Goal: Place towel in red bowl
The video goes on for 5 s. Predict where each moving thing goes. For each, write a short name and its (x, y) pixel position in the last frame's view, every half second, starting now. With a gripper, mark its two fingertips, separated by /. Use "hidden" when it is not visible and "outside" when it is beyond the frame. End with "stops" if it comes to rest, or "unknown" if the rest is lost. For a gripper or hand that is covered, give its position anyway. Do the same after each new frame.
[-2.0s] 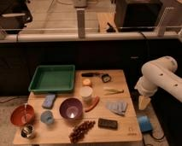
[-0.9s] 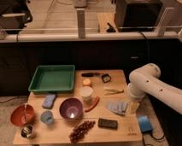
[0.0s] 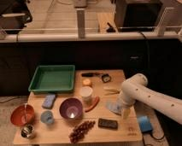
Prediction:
light blue towel: (117, 108) (117, 108) (117, 108) (117, 108) (117, 108) (116, 108) (115, 108) (114, 105) (110, 103) (105, 101) (99, 100)
robot's right gripper: (123, 117)/(116, 98) (121, 118)/(114, 99) (120, 117)/(113, 99) (119, 117)/(112, 99) (117, 114)/(113, 102) (115, 110)/(113, 106) (113, 106)/(112, 105) (111, 104)/(111, 102) (108, 102)/(108, 100) (103, 101)/(102, 99) (97, 100)/(96, 98)

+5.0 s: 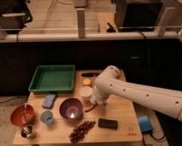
light blue towel: (99, 100) (94, 99) (89, 100) (85, 101) (81, 102) (78, 104) (76, 106) (67, 105) (58, 104) (49, 103) (40, 103)
robot's right gripper: (97, 100)/(96, 98) (93, 99)/(92, 97) (86, 99)/(84, 97) (82, 100)/(81, 98) (76, 102)/(75, 100) (73, 104)/(72, 101) (72, 106)/(70, 104) (67, 107)/(67, 106) (56, 114)/(55, 113) (44, 113)/(42, 112) (30, 106)/(29, 105)

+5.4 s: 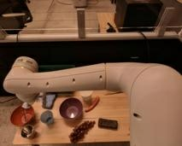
light blue towel: (33, 102) (35, 103) (38, 105) (33, 103) (28, 101) (24, 100) (27, 102) (32, 106) stops
robot's right gripper: (29, 103)/(27, 102) (32, 105)/(31, 104) (34, 107)/(33, 106) (24, 104)/(23, 104) (16, 102)/(15, 101) (23, 103)/(13, 98) (32, 106)/(12, 96) (30, 108)/(10, 99) (29, 108)/(9, 101) stops

